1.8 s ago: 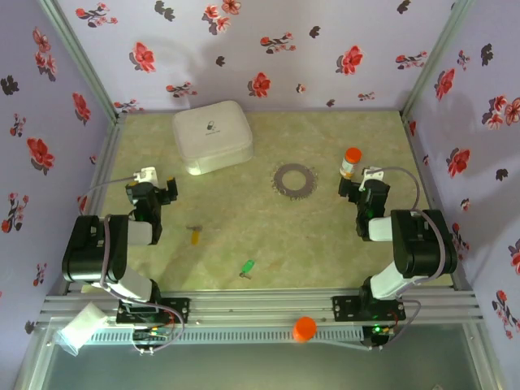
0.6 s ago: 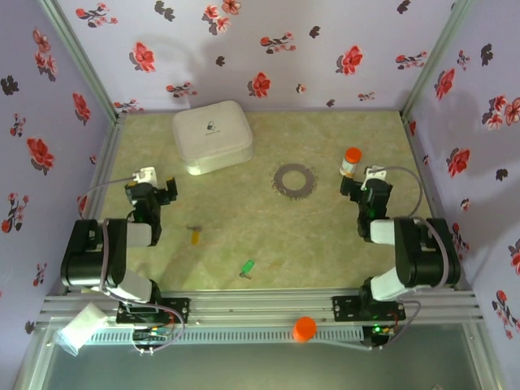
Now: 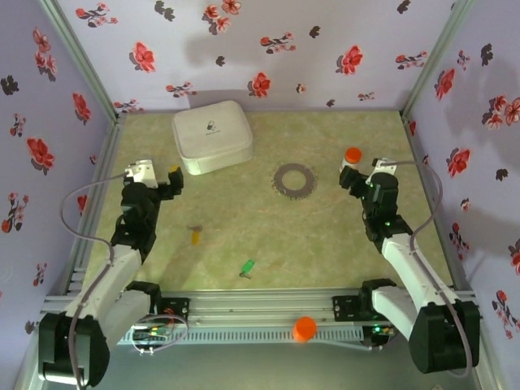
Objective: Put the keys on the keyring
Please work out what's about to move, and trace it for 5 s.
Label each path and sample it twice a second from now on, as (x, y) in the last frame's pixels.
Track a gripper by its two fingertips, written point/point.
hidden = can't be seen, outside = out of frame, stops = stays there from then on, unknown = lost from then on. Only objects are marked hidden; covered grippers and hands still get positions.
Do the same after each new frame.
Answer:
grey disc with keyrings: (294, 180) (294, 180) (294, 180) (294, 180) (294, 180) (294, 180) (294, 180) (292, 199) (295, 223) (298, 231) (300, 232)
robot's left gripper: (143, 169)/(174, 166) (193, 194)/(220, 195) (209, 220)/(235, 219) (208, 218)/(235, 215) (207, 218)/(233, 215) (206, 218)/(233, 215) (206, 217)/(232, 214) (206, 216)/(232, 213) (215, 214)/(240, 211) (225, 207)/(251, 207) (225, 207)/(250, 207)
robot's right gripper: (350, 168)/(375, 176) (305, 197)/(327, 200) (289, 218)/(308, 218) (289, 192)/(296, 192) (290, 190)/(296, 190) (292, 192)/(295, 192) (293, 194)/(294, 194) (294, 208)/(294, 208) (303, 239)/(303, 239) (306, 242)/(310, 241) (281, 214)/(287, 211)

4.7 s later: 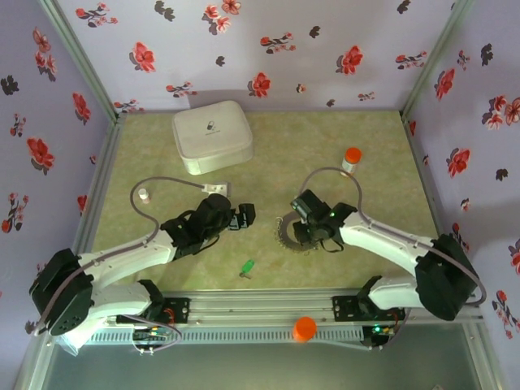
grey disc with keyrings: (299, 232) (300, 232) (301, 232) (301, 232) (301, 232) (301, 232) (299, 232) (278, 224) (256, 215) (261, 219) (263, 224)
robot's left gripper: (225, 208)/(251, 207) (224, 207)/(250, 207) (223, 206)/(249, 206) (222, 205)/(248, 205) (221, 205)/(247, 204) (222, 203)/(248, 203) (221, 203)/(247, 203) (204, 190)/(225, 193) (231, 187)/(240, 196) (248, 201)/(250, 208) (253, 201)/(254, 211)
robot's right gripper: (301, 234)/(306, 232) (280, 212)/(287, 209) (277, 218)/(284, 214) (274, 218)/(282, 214) (278, 220)/(282, 218) (280, 222)/(283, 221) (281, 221)/(281, 221) (270, 207)/(270, 207) (265, 203)/(265, 203) (267, 204)/(267, 203) (265, 208)/(265, 208)

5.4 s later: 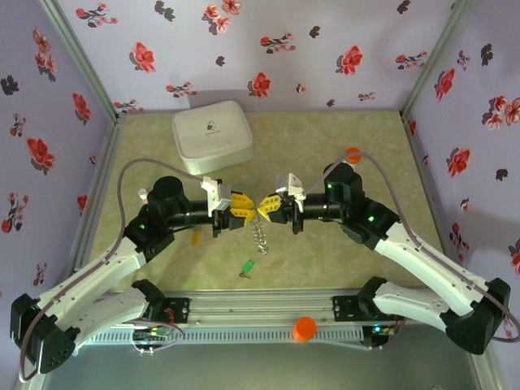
grey disc with keyrings: (258, 225) (256, 221) (235, 193) (226, 204) (221, 211) (222, 210) (234, 204) (243, 213) (248, 220) (245, 223) (243, 223)
robot's left gripper: (254, 205)/(255, 212) (255, 208)/(255, 208) (237, 181)/(237, 181) (224, 195)/(224, 195) (225, 208)/(225, 208) (225, 208)/(225, 207) (185, 180)/(209, 169) (215, 175)/(230, 195) (237, 198)/(239, 211) (244, 205)/(245, 214) (244, 208)/(244, 208)
robot's right gripper: (260, 209)/(260, 209) (257, 210)/(260, 197) (258, 220)/(262, 203) (227, 225)/(232, 214) (224, 210)/(229, 201) (224, 207)/(224, 207) (239, 196)/(239, 196) (251, 201)/(251, 201) (249, 206)/(249, 206) stops

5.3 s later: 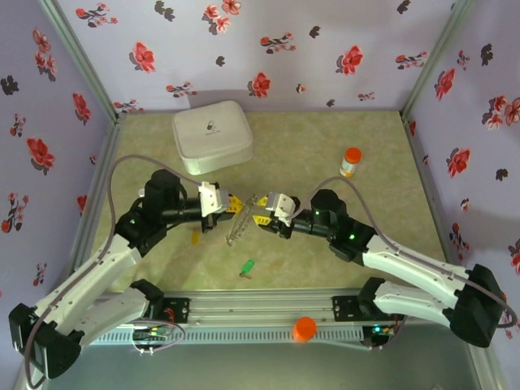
grey disc with keyrings: (241, 221) (247, 226) (248, 229) (250, 228) (254, 229) (254, 230) (252, 231) (249, 233) (248, 232) (248, 231) (242, 225)
robot's left gripper: (243, 206)/(243, 206) (247, 217)/(247, 217) (247, 215)/(247, 215) (247, 216)/(247, 216) (240, 206)/(242, 221) (236, 206)/(238, 217) (241, 211)/(243, 222) (243, 218)/(243, 224) (243, 220)/(243, 226) (243, 222)/(243, 222) (235, 205)/(235, 205)
robot's right gripper: (255, 216)/(258, 205) (257, 218)/(260, 209) (253, 221)/(255, 213) (250, 217)/(251, 214) (255, 220)/(255, 220) (255, 219)/(255, 219) (254, 221)/(254, 221) (250, 222)/(250, 222) (246, 224)/(246, 223) (244, 221)/(244, 221) (267, 214)/(271, 205)

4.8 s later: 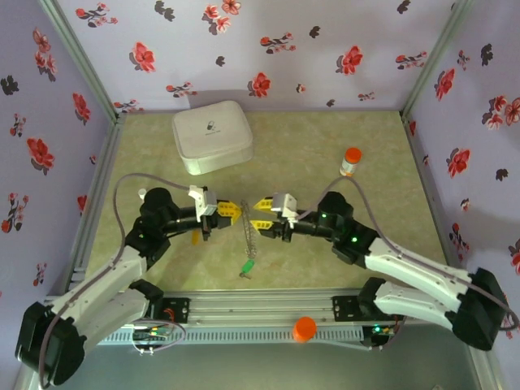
grey disc with keyrings: (248, 230) (231, 216) (218, 206) (221, 208) (227, 214) (225, 212) (222, 210) (220, 208) (222, 211) (226, 221) (232, 230)
key with green tag: (247, 269) (247, 269) (247, 269) hidden hidden hidden hidden hidden hidden (253, 247) (251, 243)
robot's left gripper: (241, 211)/(241, 211) (229, 203)/(229, 203) (216, 198)/(216, 198) (216, 198)/(216, 198) (217, 198)/(217, 198) (217, 198)/(217, 198) (217, 199)/(217, 199) (217, 200)/(217, 200) (217, 200)/(217, 200) (220, 209)/(220, 209) (231, 225)/(231, 225)
robot's right gripper: (253, 220)/(256, 208) (268, 234)/(271, 225) (259, 274)/(259, 262) (246, 277)/(244, 267) (244, 277)/(243, 270) (243, 276)/(242, 271) (243, 276)/(242, 270) (244, 275)/(242, 269) (244, 273)/(243, 271) (248, 261)/(248, 261) (254, 237)/(254, 237)

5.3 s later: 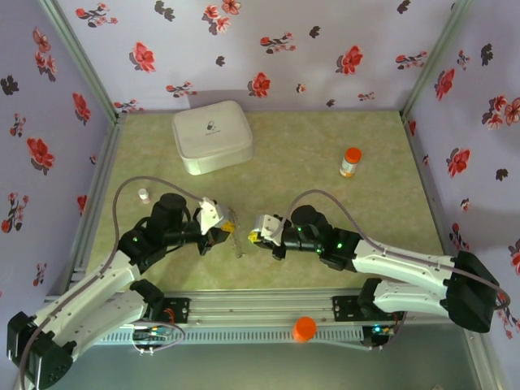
grey disc with keyrings: (236, 233) (242, 246) (245, 248) (241, 236) (240, 239) (238, 242) (241, 243) (244, 244) stops
key with green tag: (250, 240) (245, 236) (245, 236) (245, 232) (251, 231) (256, 230) (256, 231) (254, 233) stops
robot's left gripper: (234, 229)/(234, 229) (238, 233)/(238, 233) (239, 233)/(239, 233) (238, 230)/(238, 230) (238, 228)/(238, 228) (237, 231)/(237, 231) (240, 234)/(240, 234) (244, 232)/(244, 232) stops
robot's right gripper: (251, 236)/(251, 235) (246, 232)/(246, 232) (244, 229)/(244, 229) (246, 224)/(246, 224) (245, 223)/(245, 223) (252, 224)/(252, 223) (260, 230)/(260, 230) (253, 231)/(253, 231) (251, 226)/(251, 226) stops

